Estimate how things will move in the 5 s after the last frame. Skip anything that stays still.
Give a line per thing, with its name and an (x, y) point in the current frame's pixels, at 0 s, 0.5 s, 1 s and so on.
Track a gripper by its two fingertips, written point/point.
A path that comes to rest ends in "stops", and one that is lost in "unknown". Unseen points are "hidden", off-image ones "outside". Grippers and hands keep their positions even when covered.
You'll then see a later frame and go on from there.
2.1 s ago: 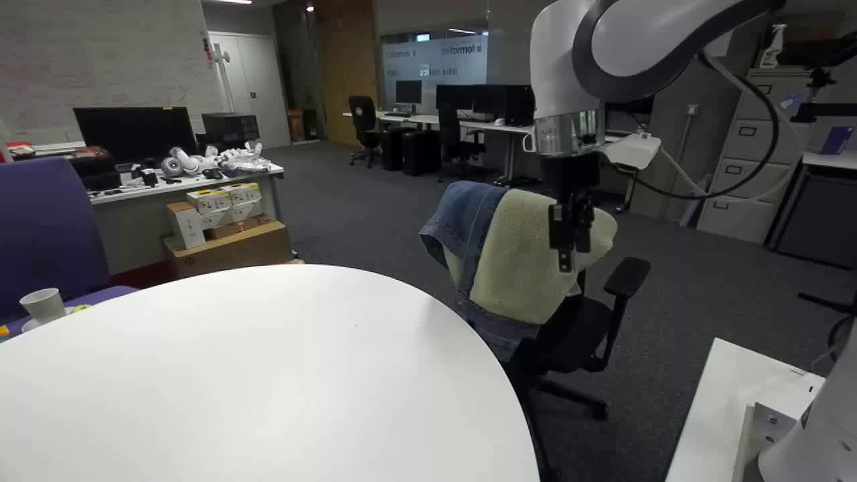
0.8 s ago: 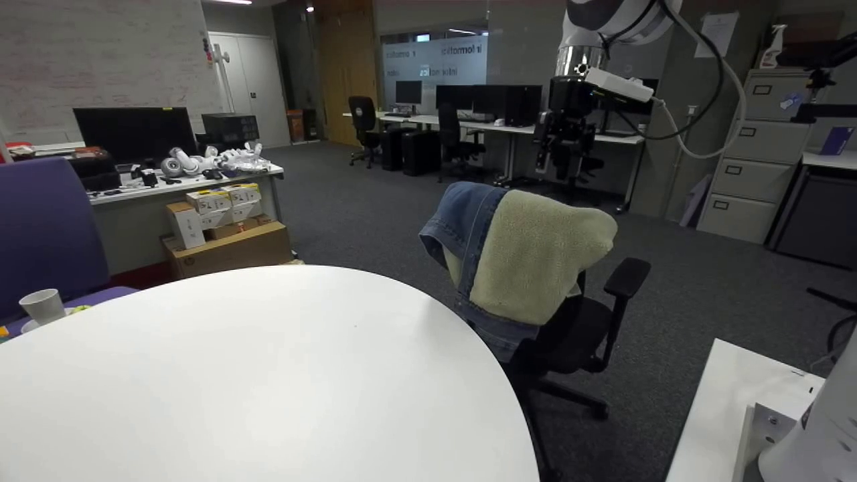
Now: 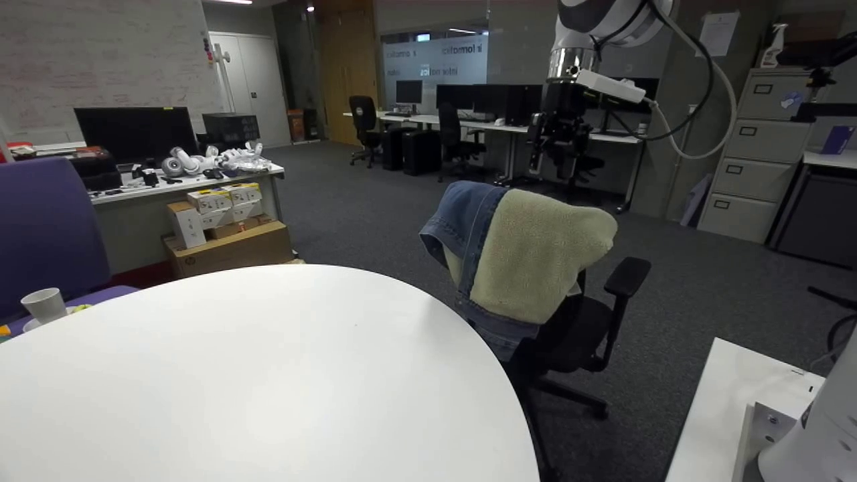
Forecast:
gripper: (566, 177)/(536, 174) (560, 160)/(528, 152) (555, 164)/(522, 152) (547, 180)/(517, 167) (543, 192)/(514, 180) (547, 205)/(518, 194) (544, 206)/(516, 195) (536, 217)/(508, 207) (546, 231)/(520, 222) (554, 239)/(528, 232) (548, 231)/(521, 223)

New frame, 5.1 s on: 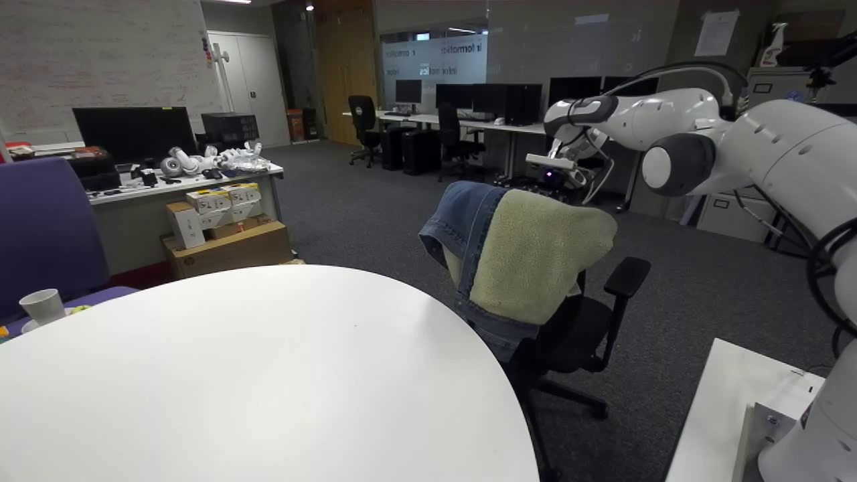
denim jacket with fleece lining: (516, 257) (516, 257) (516, 257) (516, 257) (516, 257) (519, 258) (523, 258) (525, 258) (529, 256) (538, 255) (541, 257)
gripper: (547, 229)/(520, 221) (544, 222)/(517, 213) (536, 226)/(510, 216) (538, 235)/(512, 225) (543, 247)/(516, 240) (559, 238)/(528, 232) (562, 234)/(535, 229) (555, 225)/(545, 223) (561, 194)/(557, 193) stops

